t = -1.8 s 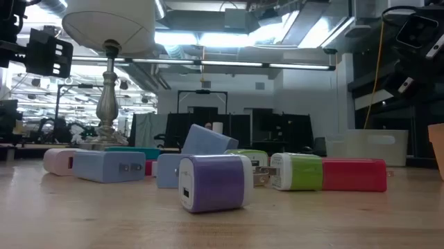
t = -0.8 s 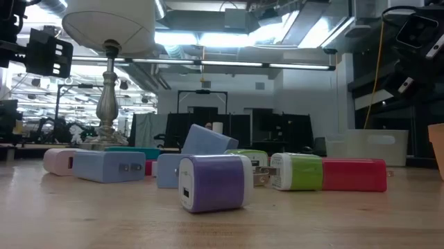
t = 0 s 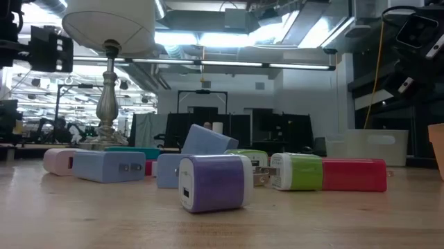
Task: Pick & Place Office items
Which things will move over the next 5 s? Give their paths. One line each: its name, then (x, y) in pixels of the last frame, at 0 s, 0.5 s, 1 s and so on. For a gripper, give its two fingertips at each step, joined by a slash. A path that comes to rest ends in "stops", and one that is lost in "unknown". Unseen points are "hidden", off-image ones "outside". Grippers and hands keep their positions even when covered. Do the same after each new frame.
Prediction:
robot's left gripper: (47, 49)/outside (9, 22)/outside (23, 25)/outside outside (102, 32)/(73, 3) (120, 64)/(113, 47) (138, 73)/(133, 61) (186, 63)/(185, 55) (189, 82)/(192, 83) (186, 87)/(183, 88) (176, 97)/(172, 98)
robot's right gripper: (422, 7)/(395, 45) (391, 19)/(371, 50) (364, 32)/(354, 59) (352, 39)/(349, 59) (350, 46)/(350, 64) (356, 25)/(349, 44) (352, 14)/(344, 33) (329, 13)/(325, 29) (279, 52)/(283, 57) (267, 51)/(271, 56) (267, 54)/(270, 60)

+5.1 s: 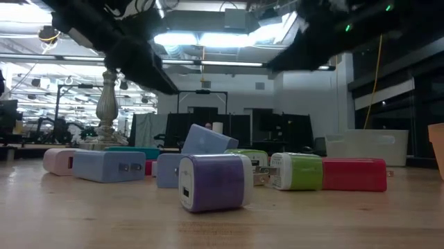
red charger: hidden hidden hidden hidden hidden hidden hidden hidden hidden (256, 98) (317, 98)
robot's left gripper: (179, 92)/(176, 93) (183, 86)/(181, 87) (183, 86)/(181, 88) (184, 86)/(181, 88) (184, 87)/(181, 88) (184, 87)/(181, 89) (183, 88)/(181, 89) (184, 88)/(180, 89) (184, 87)/(181, 88) (184, 87)/(183, 87) (186, 85)/(184, 86)
robot's right gripper: (265, 70)/(267, 74) (243, 108)/(241, 105) (267, 140)/(260, 134) (266, 155)/(255, 148) (260, 154)/(249, 148) (253, 150)/(244, 147) (254, 171)/(245, 167) (250, 168)/(245, 167) (230, 143)/(228, 141) (253, 99)/(254, 97) (313, 100)/(317, 98)

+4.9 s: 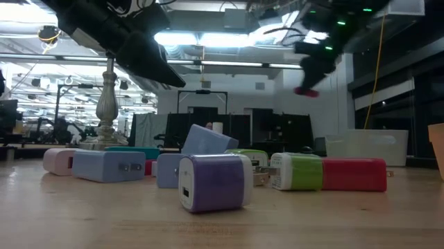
red charger: (307, 93) (357, 118) hidden hidden hidden hidden hidden hidden hidden hidden hidden
teal charger: (132, 154) (132, 154) (132, 154) (132, 154) (132, 154) (132, 154) (132, 154) (134, 154) (135, 154) (136, 154) (157, 114)
long light blue charger: (108, 167) (108, 167) (108, 167) (108, 167) (108, 167) (108, 167) (108, 167) (101, 167) (91, 167) (83, 167) (83, 167)
robot's left gripper: (185, 86)/(183, 87) (189, 80)/(188, 79) (189, 80)/(188, 79) (191, 77)/(190, 76) (196, 107)/(196, 105) (159, 116)/(161, 110) (132, 132)/(137, 131) (133, 136)/(136, 135) (120, 166)/(122, 174) (115, 165)/(115, 169) (135, 137)/(135, 138)
robot's right gripper: (300, 94)/(303, 93) (347, 121)/(354, 118) (345, 125)/(357, 123) (308, 103)/(315, 111) (291, 78)/(290, 89) (291, 79)/(289, 86) (290, 77)/(287, 84) (291, 75)/(288, 83) (291, 75)/(288, 83) (291, 75)/(288, 83) (287, 70)/(284, 78)

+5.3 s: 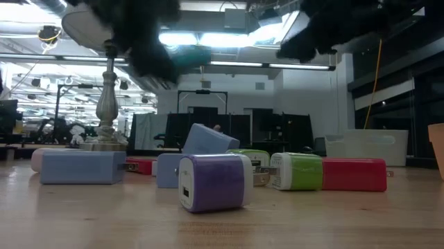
teal charger: (187, 57) (210, 14) (218, 6) (215, 15) (212, 22) (213, 20) (215, 20) (220, 34) (241, 64) (293, 109) (331, 129)
robot's left gripper: (181, 80)/(180, 70) (209, 35)/(203, 17) (217, 30)/(208, 11) (209, 44)/(201, 26) (210, 49)/(202, 31) (212, 45)/(204, 26) (214, 42)/(206, 24) (217, 45)/(207, 25) (213, 87)/(207, 73) (211, 93)/(208, 85) (212, 91)/(208, 83)
robot's right gripper: (279, 44)/(273, 53) (259, 36)/(253, 40) (234, 20)/(227, 25) (224, 17)/(218, 23) (226, 8)/(218, 15) (226, 9)/(218, 16) (225, 10)/(219, 16) (222, 13)/(220, 15) (238, 51)/(237, 52) (296, 105)/(297, 104) (340, 133)/(343, 131)

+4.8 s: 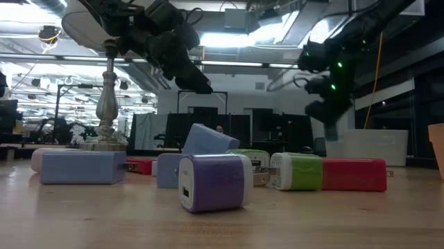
red charger with label: (144, 166) (144, 166) (144, 166) (144, 166) (144, 166) (146, 166) (147, 167) (150, 166) (160, 165) (180, 116) (187, 48)
wide light blue charger: (210, 146) (210, 146) (210, 146) (210, 146) (211, 146) (216, 145) stops
robot's left gripper: (212, 92)/(208, 84) (212, 91)/(208, 82) (212, 91)/(208, 82) (173, 123)/(154, 122) (156, 153)/(129, 155) (158, 158)/(130, 160) (167, 140)/(140, 139) (157, 166)/(129, 174) (159, 173)/(144, 177) (178, 136)/(171, 134) (190, 45)/(184, 31)
robot's right gripper: (329, 127)/(332, 126) (342, 129)/(346, 127) (335, 133)/(349, 126) (299, 102)/(311, 103) (281, 75)/(291, 82) (280, 73)/(290, 80) (280, 73)/(290, 80) (280, 73)/(289, 80) (280, 73)/(289, 80) (269, 45)/(273, 56) (253, 18)/(251, 27)

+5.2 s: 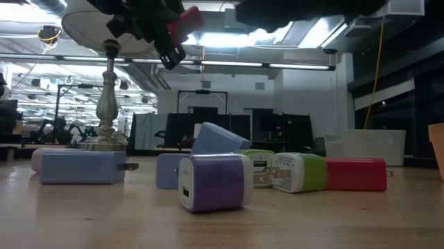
red charger with label: (185, 24) (184, 14) (188, 12) (195, 10) (201, 8) (201, 12) (225, 68) (288, 111) (339, 119) (355, 124) hidden
robot's left gripper: (186, 36)/(179, 20) (186, 29)/(177, 11) (191, 28)/(181, 9) (207, 19)/(197, 2) (205, 19)/(196, 1) (205, 22)/(195, 5) (201, 86)/(195, 77) (200, 90)/(195, 84) (204, 86)/(200, 79) (205, 84)/(201, 77) (205, 84)/(200, 76)
robot's right gripper: (233, 7)/(231, 16) (208, 4)/(204, 13) outside/(202, 7) outside/(203, 4) outside/(203, 5) (207, 0)/(205, 3) (229, 63)/(228, 64) (289, 109)/(291, 107) (339, 117)/(343, 116) (356, 122)/(360, 121) (340, 121)/(356, 120)

